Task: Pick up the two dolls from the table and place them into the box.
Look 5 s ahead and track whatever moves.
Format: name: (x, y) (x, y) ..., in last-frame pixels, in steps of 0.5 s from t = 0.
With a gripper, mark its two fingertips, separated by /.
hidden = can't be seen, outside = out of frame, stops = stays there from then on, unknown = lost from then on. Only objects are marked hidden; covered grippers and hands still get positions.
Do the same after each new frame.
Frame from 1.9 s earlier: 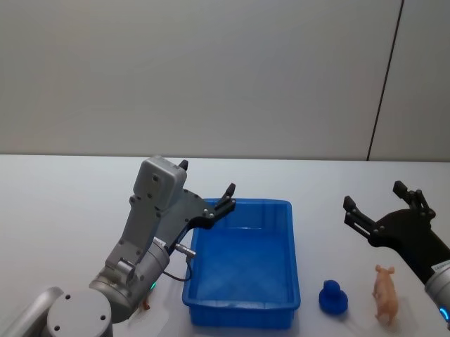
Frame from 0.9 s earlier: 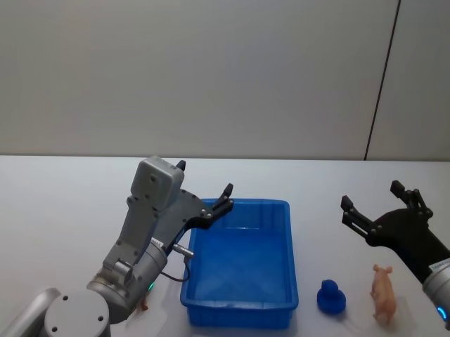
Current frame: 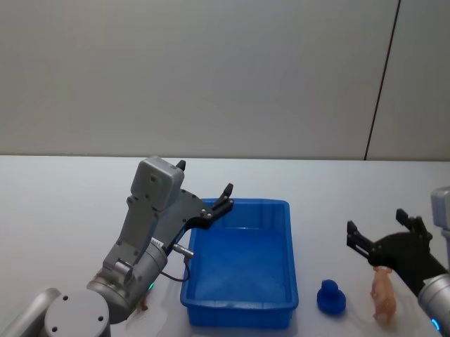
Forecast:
pink toy pig: (385, 295) (385, 295) (385, 295) (385, 295) (383, 293) (380, 288) (375, 277) (355, 242) (321, 218) (271, 240) (236, 258)
robot's right gripper: (349, 226)/(394, 214) (352, 259)/(398, 249) (357, 289)/(404, 282) (358, 302)/(406, 297) (360, 296)/(406, 292) (364, 294)/(392, 292) (362, 283)/(379, 282) (346, 246)/(363, 243) (309, 217)/(326, 212) (253, 210)/(271, 201) (213, 223)/(247, 202)

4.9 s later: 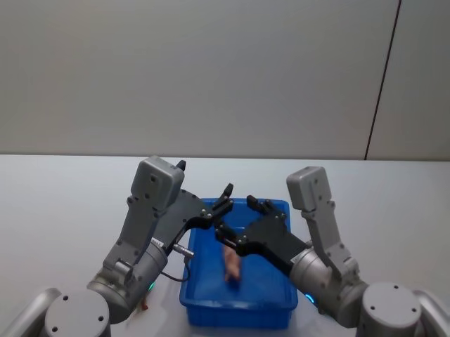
pink toy pig: (231, 258) (248, 260) stops
blue toy duck: (333, 298) (333, 298) (333, 298) (333, 298) (333, 298) (333, 298) (332, 297) (325, 290) (311, 259) (293, 247) (271, 268)
robot's right gripper: (215, 221)/(246, 203) (229, 225)/(268, 206) (258, 233)/(298, 215) (282, 243)/(323, 226) (301, 258)/(342, 241) (304, 279)/(342, 261) (308, 290)/(333, 278) (308, 279)/(318, 273) (299, 245)/(306, 241) (281, 229)/(286, 226) (253, 247)/(264, 239)

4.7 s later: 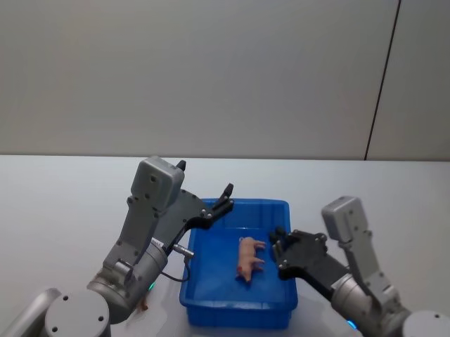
blue toy duck: (284, 251) (263, 279) stops
robot's left gripper: (182, 163)/(227, 185) (182, 163)/(227, 185) (182, 163)/(227, 185) (182, 163)/(227, 185) (182, 163)/(227, 185) (170, 169)/(215, 188) (138, 193)/(183, 205) (115, 223)/(159, 229) (106, 250)/(149, 252) (109, 267)/(150, 268) (119, 276)/(154, 277)
robot's right gripper: (272, 236)/(275, 234) (241, 247)/(258, 235) (221, 234)/(256, 212) (258, 230)/(297, 213) (301, 236)/(342, 222) (318, 239)/(360, 226) (323, 240)/(365, 227) stops

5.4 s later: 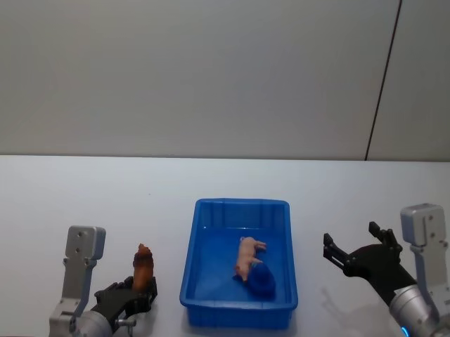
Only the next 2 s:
pink toy pig: (247, 258) (247, 258) (249, 258) (255, 257) (261, 256)
blue toy duck: (262, 279) (262, 279) (262, 279) (266, 281) (271, 283)
brown toy lion: (143, 276) (153, 251) (166, 233) (193, 247) (220, 261)
robot's left gripper: (130, 279)/(150, 280) (137, 266)/(150, 267) (155, 227)/(168, 230) (189, 203)/(202, 208) (213, 194)/(241, 210)

